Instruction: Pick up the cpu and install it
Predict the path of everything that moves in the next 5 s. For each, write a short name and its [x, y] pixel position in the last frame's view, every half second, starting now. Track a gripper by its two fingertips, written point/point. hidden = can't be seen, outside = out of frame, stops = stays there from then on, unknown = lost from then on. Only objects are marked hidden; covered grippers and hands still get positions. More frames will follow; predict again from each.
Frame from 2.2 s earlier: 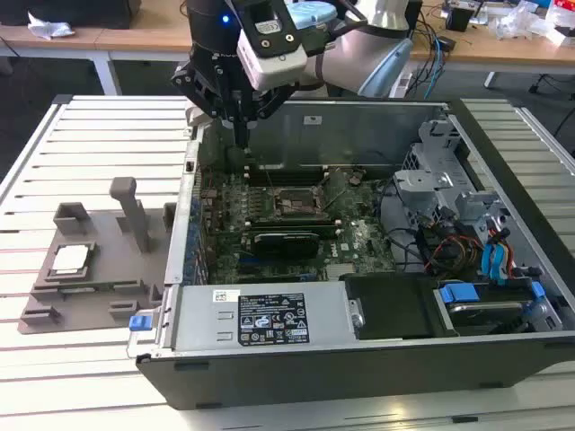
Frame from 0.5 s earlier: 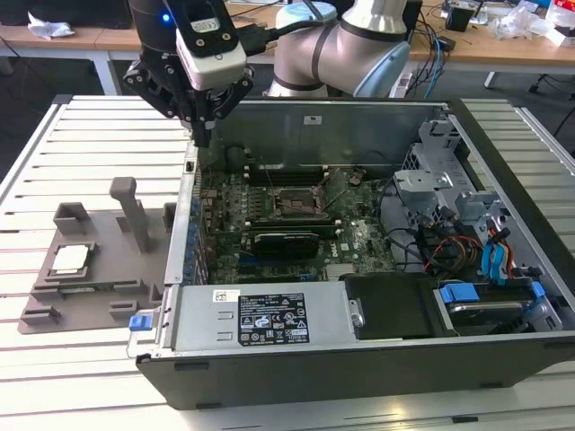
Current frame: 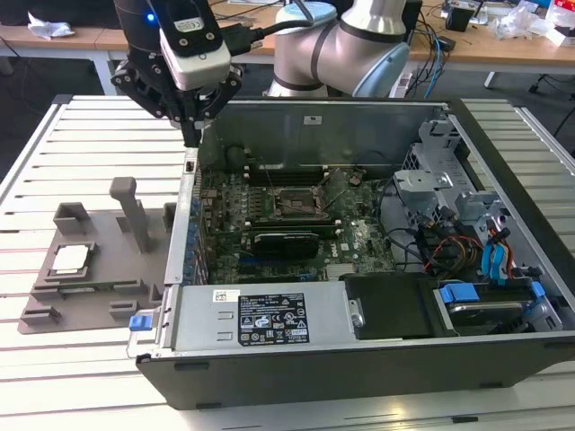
gripper: [195, 145]/[194, 145] [184, 146]/[184, 146] [173, 146]/[173, 146] [162, 146]/[161, 146] [153, 146]/[152, 146] [143, 146]/[142, 146] [129, 146]/[128, 146] [118, 147]/[117, 147] [109, 147]/[108, 147] [98, 147]/[97, 147] [88, 147]/[87, 147]

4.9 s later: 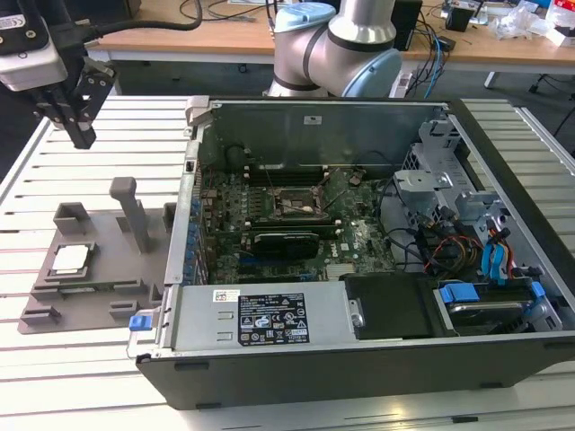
gripper: [90, 147]/[89, 147] [77, 147]/[77, 147] [64, 148]/[64, 148] [54, 148]/[53, 148] [43, 148]/[43, 148] [34, 148]/[34, 148] [25, 148]/[24, 148] [16, 148]/[15, 148] [0, 149]/outside outside outside

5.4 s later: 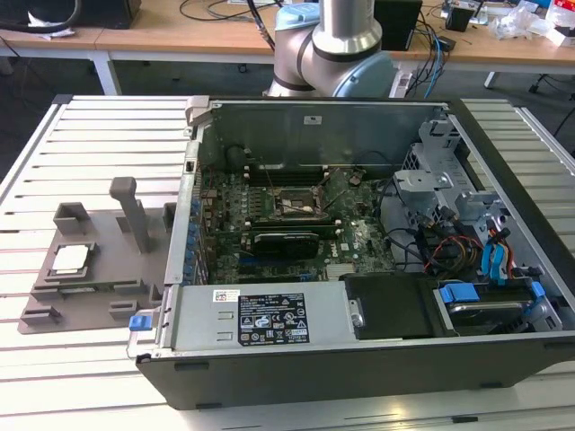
gripper: outside outside outside outside outside [9, 151]/[8, 151] [11, 151]/[11, 151] [12, 151]/[11, 151] [12, 151]/[11, 151] [26, 151]/outside [33, 150]/outside

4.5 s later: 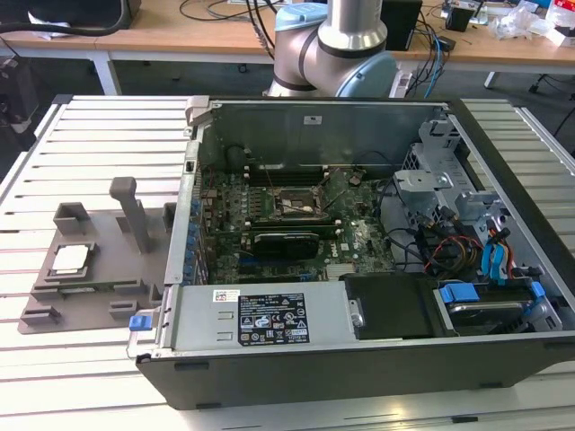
gripper: [26, 151]/outside [33, 150]/outside [33, 151]/outside [35, 154]/outside [37, 157]/outside [39, 160]/outside [40, 162]/outside [42, 165]/outside [43, 167]/outside stops

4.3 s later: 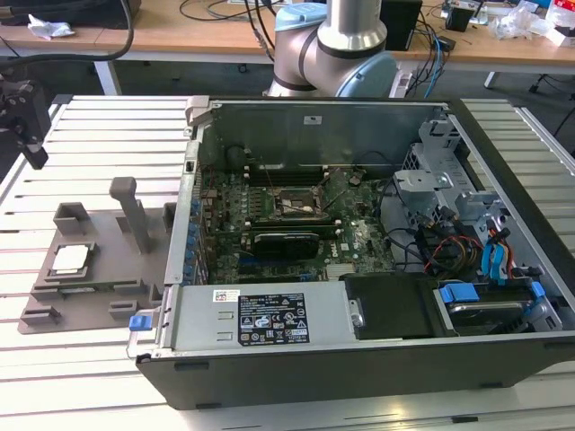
gripper: [44, 168]/[0, 168] [45, 169]/[2, 170] [45, 170]/[2, 171] [46, 172]/[3, 172] [47, 173]/[4, 174] [48, 175]/[6, 175] [49, 176]/[7, 177] [50, 178]/[8, 178] [51, 180]/[9, 180] [52, 181]/[11, 182] [53, 183]/[12, 184]

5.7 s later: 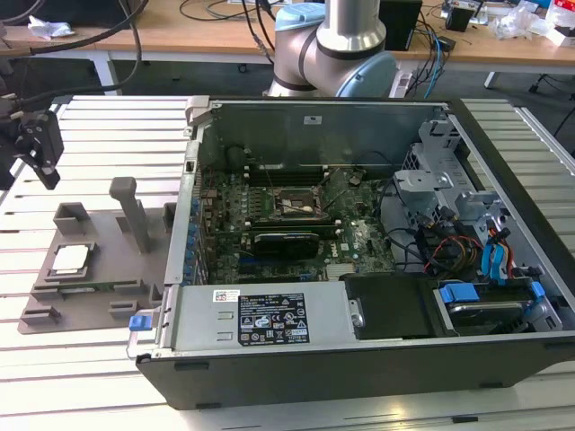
gripper: [56, 187]/[15, 188] [61, 195]/[21, 196] [61, 196]/[21, 197] [63, 199]/[23, 199] [65, 202]/[26, 203] [64, 203]/[25, 206] [65, 204]/[25, 206] [67, 207]/[27, 209] [68, 209]/[29, 212] [70, 212]/[32, 215] [72, 215]/[34, 218]

